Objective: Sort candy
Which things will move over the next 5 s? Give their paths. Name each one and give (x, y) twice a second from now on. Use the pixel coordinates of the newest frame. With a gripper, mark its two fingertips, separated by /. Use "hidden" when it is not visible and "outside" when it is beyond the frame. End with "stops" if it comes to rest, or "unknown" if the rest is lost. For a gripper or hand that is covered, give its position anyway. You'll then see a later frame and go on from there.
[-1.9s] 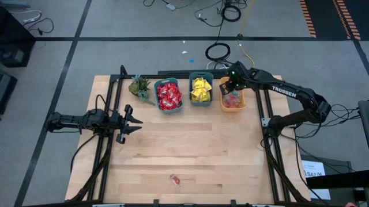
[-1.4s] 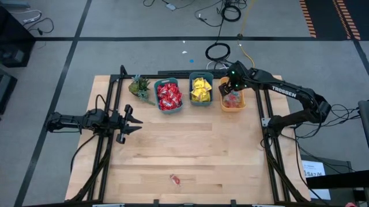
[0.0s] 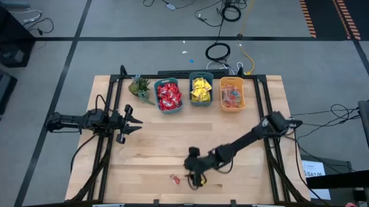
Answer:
red wrapped lollipop: (175, 179) (175, 179) hidden hidden (227, 97) (232, 92) stops
robot's right gripper: (184, 174)/(184, 164) (175, 183)/(175, 174) (177, 173)/(177, 172) (183, 131)/(183, 130) (210, 88)/(211, 88) (226, 81)/(229, 80) (225, 82)/(233, 78) (225, 81)/(233, 78) (205, 89)/(213, 84) (191, 112)/(196, 104) (193, 130)/(195, 120)

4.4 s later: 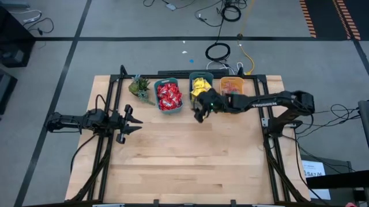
robot's left gripper: (143, 123)/(142, 128) (143, 121)/(143, 126) (145, 117)/(145, 122) (145, 117)/(145, 122) (145, 117)/(145, 122) (145, 117)/(145, 122) (145, 117)/(145, 122) (145, 117)/(145, 122) (145, 117)/(145, 122) (144, 112)/(145, 116) (144, 112)/(145, 116)
robot's right gripper: (192, 108)/(197, 100) (192, 127)/(194, 117) (205, 136)/(206, 126) (223, 132)/(222, 122) (229, 127)/(228, 118) stops

